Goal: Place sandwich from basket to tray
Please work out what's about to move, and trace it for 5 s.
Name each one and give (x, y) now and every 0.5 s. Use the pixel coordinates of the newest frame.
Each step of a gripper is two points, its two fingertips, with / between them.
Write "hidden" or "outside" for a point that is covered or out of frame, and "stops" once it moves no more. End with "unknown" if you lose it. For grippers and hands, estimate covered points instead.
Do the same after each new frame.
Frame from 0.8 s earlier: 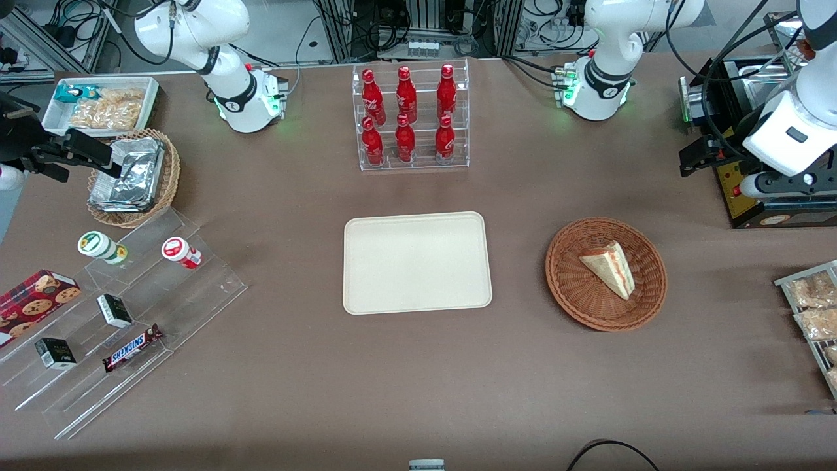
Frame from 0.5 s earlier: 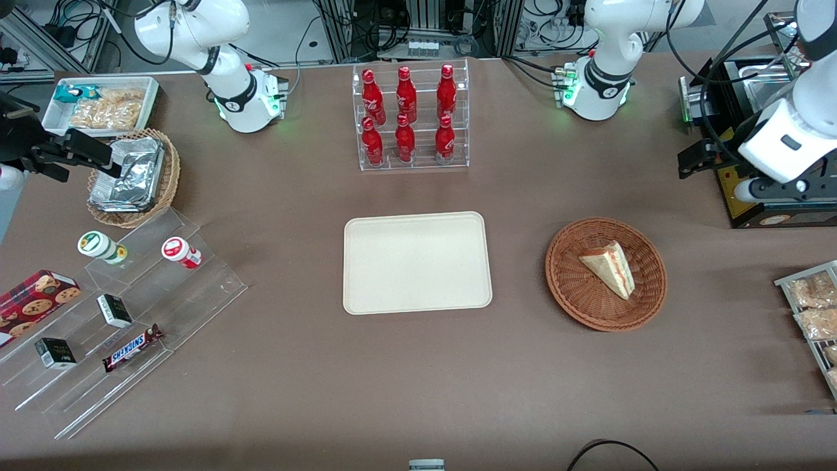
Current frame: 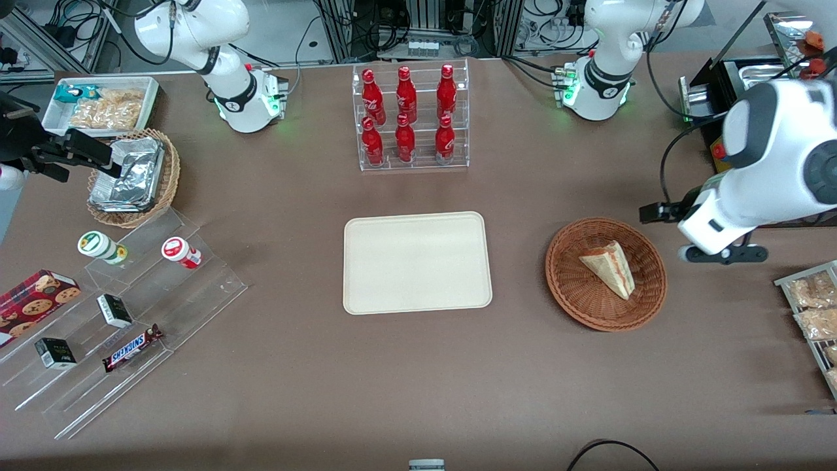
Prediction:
triangular sandwich: (609, 268) (609, 268) (609, 268) (609, 268) (609, 268) (608, 266) (582, 261) (511, 259) (441, 257) (420, 261) (416, 264)
gripper: (645, 219)/(690, 218) (615, 244)/(653, 238) (605, 257)/(632, 235) (604, 263)/(626, 237) (599, 270)/(617, 244) (605, 263)/(612, 253) (581, 247)/(586, 244) (499, 240)/(504, 238) (432, 240)/(437, 239) (413, 247)/(418, 246) (407, 251)/(423, 247)

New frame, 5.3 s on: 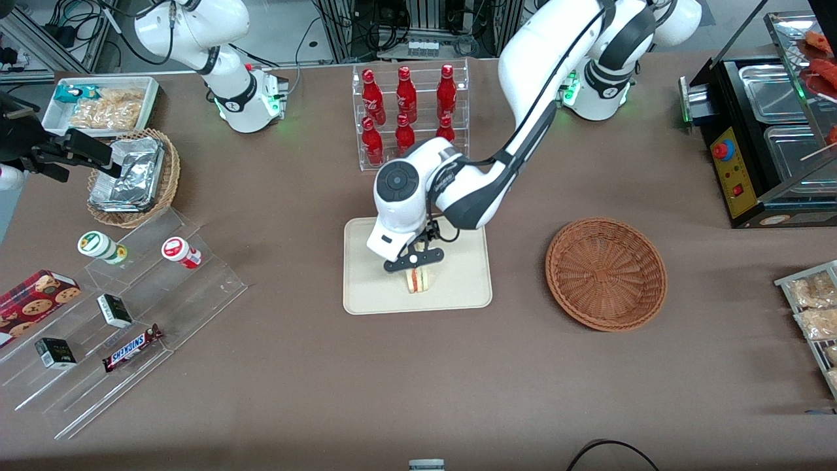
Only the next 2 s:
gripper: (395, 251)/(426, 243) (434, 236)/(472, 228) (522, 247)/(563, 231) (586, 248)/(630, 232) (627, 216)/(675, 207)

